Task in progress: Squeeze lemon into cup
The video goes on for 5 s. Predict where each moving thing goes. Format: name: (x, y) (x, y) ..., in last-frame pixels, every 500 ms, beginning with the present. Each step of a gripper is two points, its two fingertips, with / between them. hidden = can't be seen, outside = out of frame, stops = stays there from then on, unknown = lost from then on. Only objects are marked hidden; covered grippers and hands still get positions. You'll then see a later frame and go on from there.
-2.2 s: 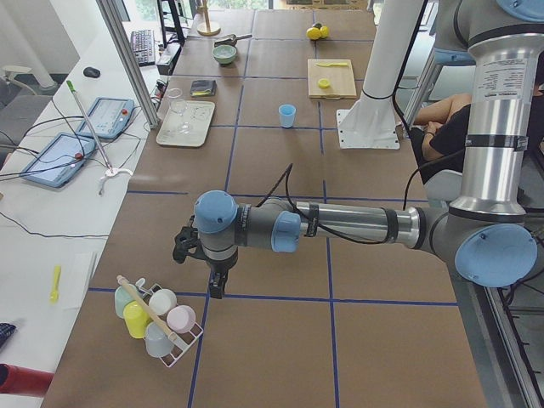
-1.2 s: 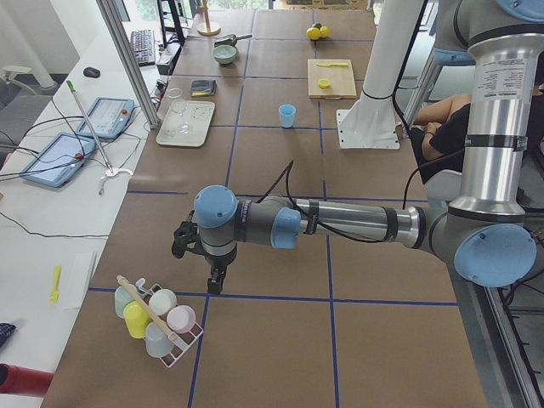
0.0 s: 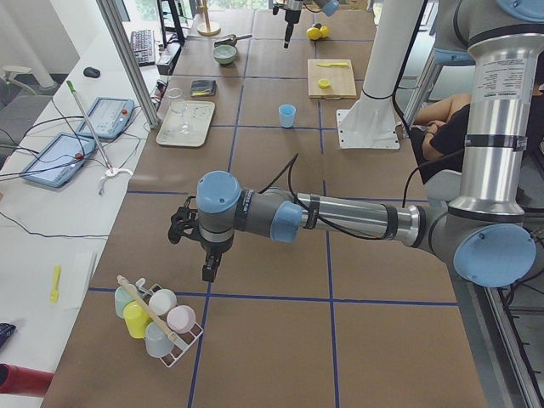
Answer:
robot's left gripper: (212, 277)/(221, 247) (210, 275)/(220, 245) (209, 273)/(219, 244) (208, 271)/(218, 242) (207, 270)/(218, 241) (206, 269)/(217, 240) (205, 267)/(216, 239) (204, 266)/(215, 238) stops
robot's right gripper: (286, 49)/(287, 43) (307, 73)/(308, 65) (318, 86)/(318, 77) (321, 87)/(321, 78) (323, 88)/(323, 78) (324, 89)/(324, 79) (324, 89)/(324, 79) (324, 89)/(324, 81) (324, 89)/(324, 82) (324, 88)/(324, 81) (325, 84)/(325, 79)

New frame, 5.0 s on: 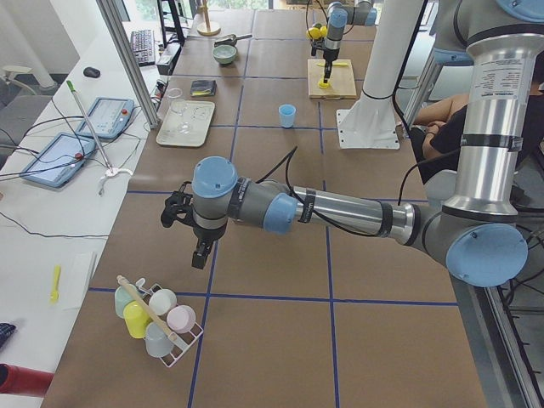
yellow lemon slice: (324, 82) (325, 77) (315, 81) (304, 85) (294, 89) (288, 97) (287, 102) hidden hidden hidden hidden
robot's left gripper: (201, 264)/(213, 235) (201, 264)/(213, 236) (201, 266)/(213, 237) (202, 267)/(213, 238) (202, 269)/(213, 241) (203, 271)/(214, 242) (202, 271)/(213, 242) (202, 270)/(213, 241) (202, 270)/(213, 241) (204, 256)/(215, 229) (219, 233)/(231, 210)
robot's right gripper: (325, 84)/(325, 79) (326, 80)/(326, 76) (321, 70)/(322, 66) (307, 74)/(308, 70) (293, 90)/(296, 86) (287, 100)/(290, 95) (285, 107)/(288, 101) (287, 109)/(290, 102) (285, 109)/(290, 99) (276, 97)/(282, 86) (259, 64)/(264, 54)

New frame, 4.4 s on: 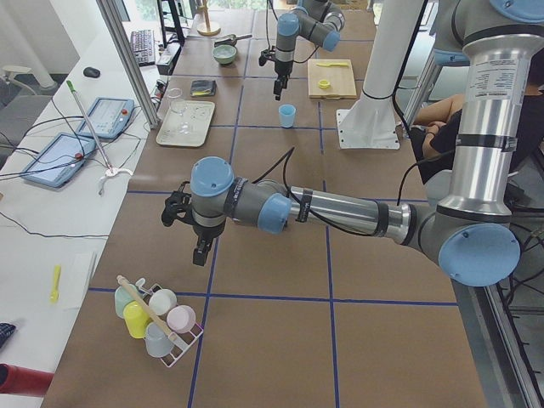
steel muddler with black tip: hidden hidden (260, 220) (260, 220) (260, 220) (260, 221) (260, 221) (258, 218) (249, 183) (240, 149) (245, 125)
robot's left gripper: (202, 261)/(213, 233) (216, 238)/(228, 214) (232, 219)/(243, 197) (245, 206)/(249, 186) (252, 219)/(257, 201) (250, 230)/(255, 211) (251, 229)/(255, 216) (250, 224)/(252, 218) (235, 204)/(238, 199) (222, 158)/(225, 153) (238, 113)/(240, 108)
robot's right gripper: (278, 102)/(284, 90) (263, 70)/(268, 60) (249, 38)/(252, 29) (243, 27)/(244, 20) (237, 21)/(238, 17) (236, 19)/(238, 15) (236, 15)/(237, 11) (236, 14)/(237, 11) (239, 12)/(241, 9) (243, 9)/(246, 5) (250, 9)/(253, 5)

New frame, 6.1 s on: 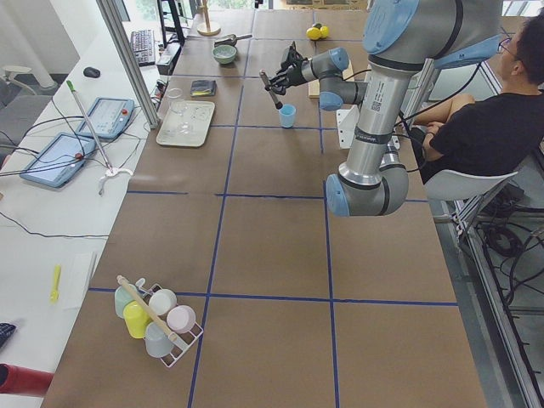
steel muddler with black tip: (271, 90) (274, 90) (277, 89) (280, 90) (279, 95) (279, 100) (279, 91) (270, 103) (255, 129) (253, 156) (266, 183)
robot's left gripper: (266, 89)/(267, 84) (273, 79)/(275, 75) (274, 85)/(276, 81) (274, 90)/(275, 86) (273, 96)/(275, 92) (274, 100)/(275, 96) (275, 91)/(277, 86) (263, 79)/(266, 75) (238, 111)/(242, 107) (247, 164)/(250, 159) (261, 190)/(263, 184)

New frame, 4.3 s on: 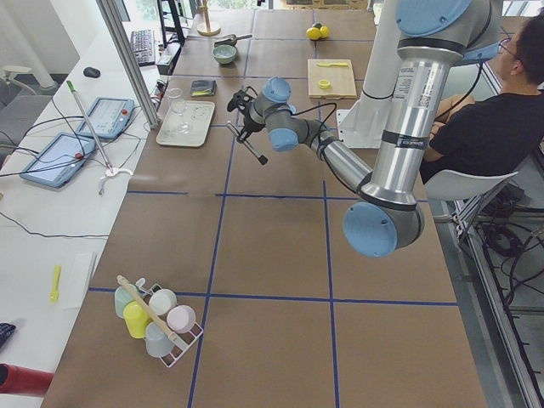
steel muddler with black tip: (247, 143) (260, 171) (274, 198) (274, 209) (271, 215) (270, 217) (270, 218) (269, 218) hidden hidden hidden
robot's left gripper: (239, 141)/(243, 136) (255, 180)/(257, 175) (267, 203)/(268, 197) (266, 219)/(267, 213) (263, 220)/(264, 214) (256, 225)/(258, 210) (229, 229)/(236, 209) (201, 250)/(215, 227) (214, 282)/(227, 255) (232, 292)/(242, 263) (233, 292)/(242, 263)
robot's right gripper: (259, 7)/(263, 3) (261, 7)/(264, 3) (262, 7)/(265, 3) (262, 7)/(265, 3) (261, 7)/(264, 3) (261, 7)/(264, 3) (266, 9)/(267, 4) (272, 8)/(273, 3) stops

